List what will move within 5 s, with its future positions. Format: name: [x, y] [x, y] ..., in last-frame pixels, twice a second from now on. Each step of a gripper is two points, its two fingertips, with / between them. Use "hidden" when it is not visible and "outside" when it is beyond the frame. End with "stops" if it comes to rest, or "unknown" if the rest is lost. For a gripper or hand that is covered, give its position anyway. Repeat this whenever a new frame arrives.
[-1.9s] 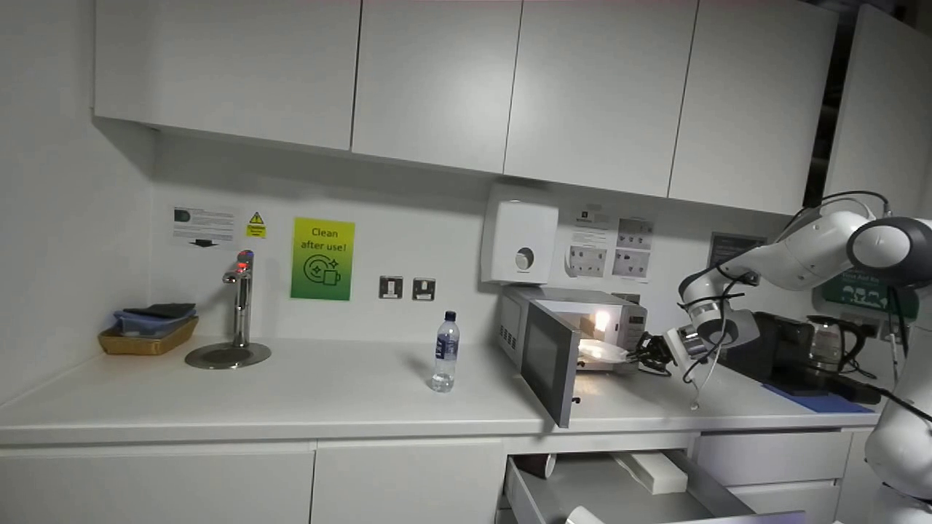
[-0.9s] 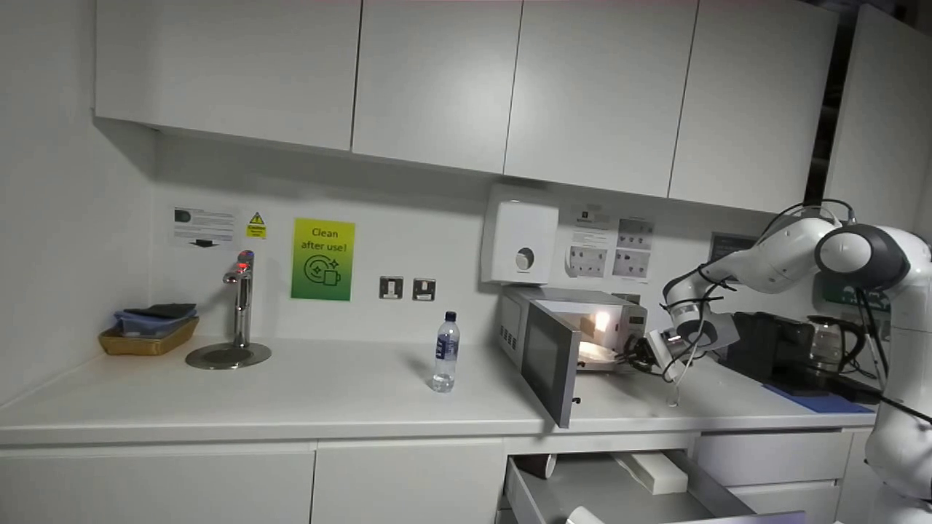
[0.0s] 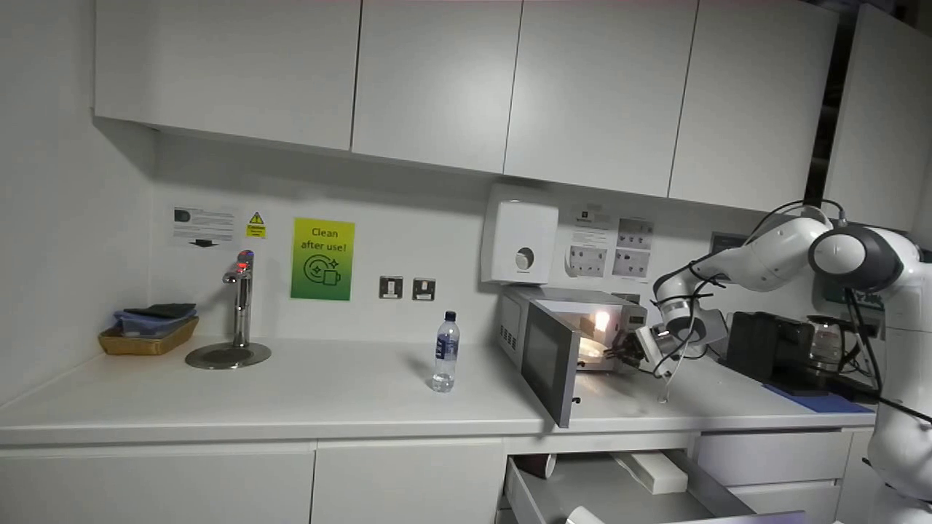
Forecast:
gripper: [604, 357]/[604, 356] [600, 355]/[599, 354] [596, 354]/[595, 353] [592, 354]/[592, 353] [589, 354]/[589, 353] [588, 354]/[588, 353] [587, 355]/[586, 354] [586, 355]/[586, 354] [586, 356]/[586, 355] [586, 358]/[586, 358] [588, 360]/[583, 349]

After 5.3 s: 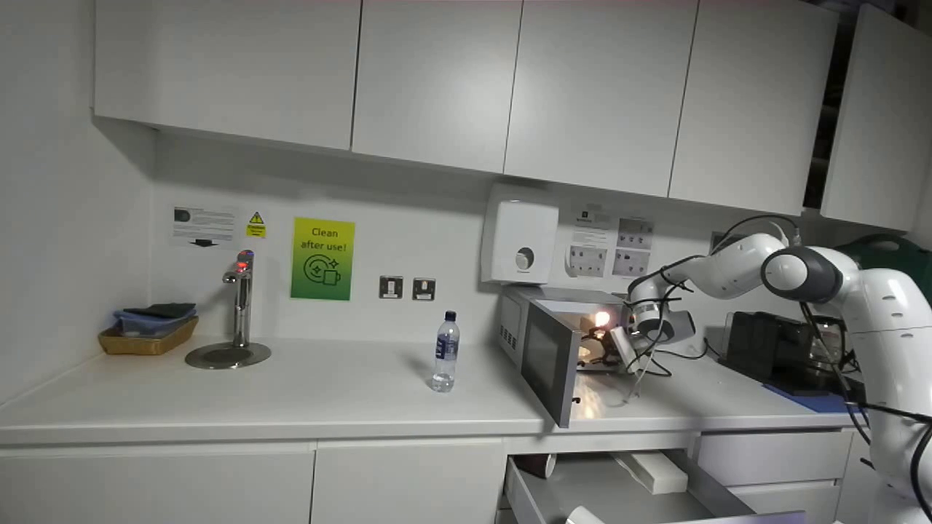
gripper: [591, 361]/[582, 343] [592, 362]/[582, 339] [595, 367]/[583, 343] [617, 375]/[601, 353] [638, 381]/[619, 367] [630, 368]/[623, 364] [624, 366]/[624, 365] [620, 358]/[620, 358] [620, 357]/[619, 356] [620, 357]/[619, 357] [614, 364]/[614, 363]

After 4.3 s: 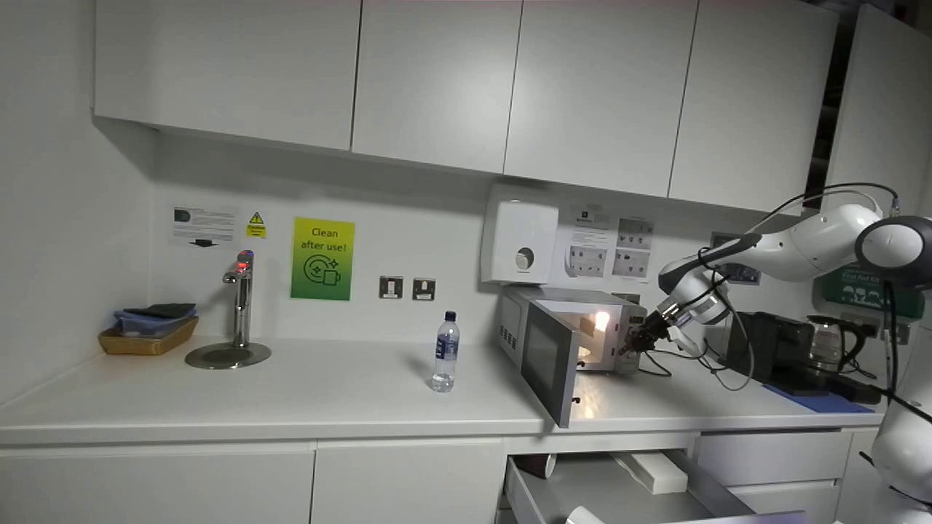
gripper: [620, 357]/[619, 356] [618, 362]/[618, 362] [605, 364]/[605, 364] [590, 363]/[590, 363] [585, 361]/[585, 361] [583, 363]/[583, 363] [580, 363]/[580, 363] [579, 361]/[578, 361] [576, 358]/[576, 358] stops

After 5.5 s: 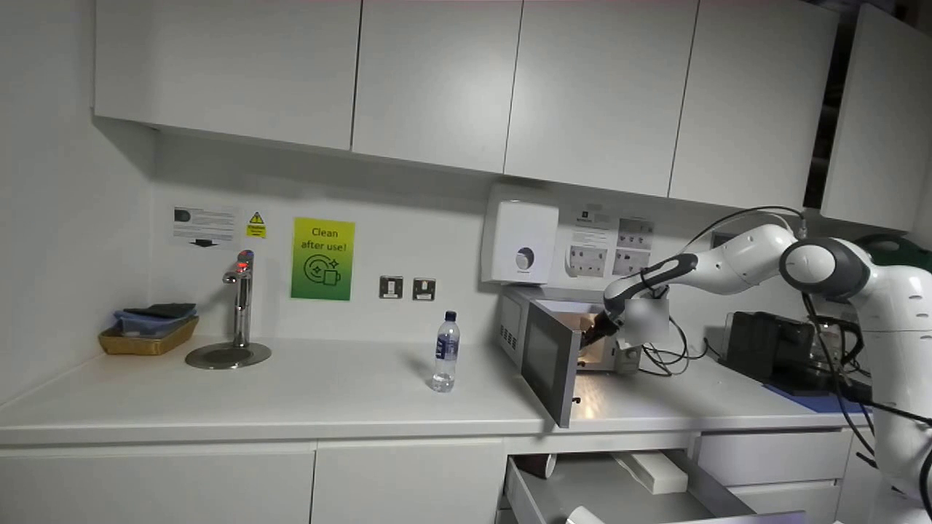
gripper: [575, 350]/[575, 350] [589, 354]/[589, 354] [608, 358]/[607, 358] [613, 339]/[613, 339] [606, 318]/[606, 318] [582, 301]/[582, 301] [559, 304]/[558, 304] [547, 305]/[547, 305] [548, 317]/[548, 317] [550, 324]/[550, 324] [555, 326]/[555, 326]

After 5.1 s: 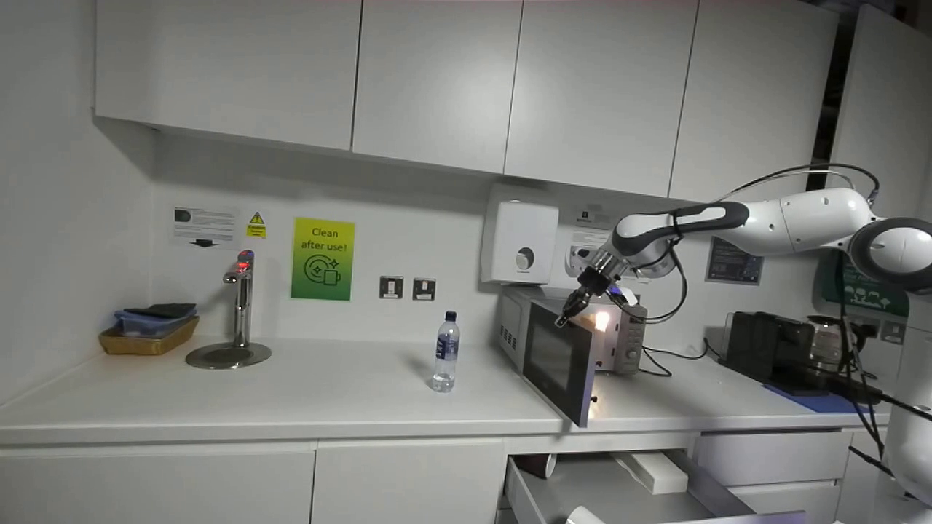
microwave door: [558, 361] [566, 359] [574, 357] [580, 353] [586, 349] [587, 345] [585, 343] [584, 341] stops
gripper: [557, 326]/[557, 326] [565, 324]/[565, 324] [575, 319]/[575, 319] [590, 323]/[590, 323] [608, 324]/[608, 324] [622, 321]/[622, 321] [625, 320]/[625, 320] [625, 314]/[624, 314] [619, 317]/[619, 317] [612, 314]/[612, 314] [612, 314]/[612, 314]

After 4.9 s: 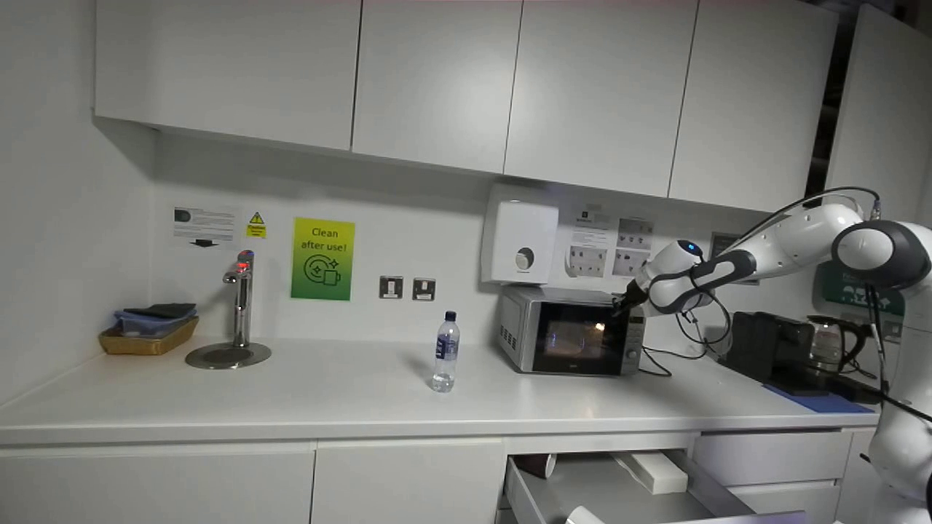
gripper: [612, 314]/[612, 314] [612, 314]/[612, 314] [613, 314]/[612, 314] [612, 313]/[612, 313] [611, 314]/[611, 314] [611, 315]/[611, 315] [617, 326]/[616, 326] [618, 334]/[618, 334] [623, 335]/[623, 335] [636, 336]/[636, 336] [647, 336]/[647, 336]

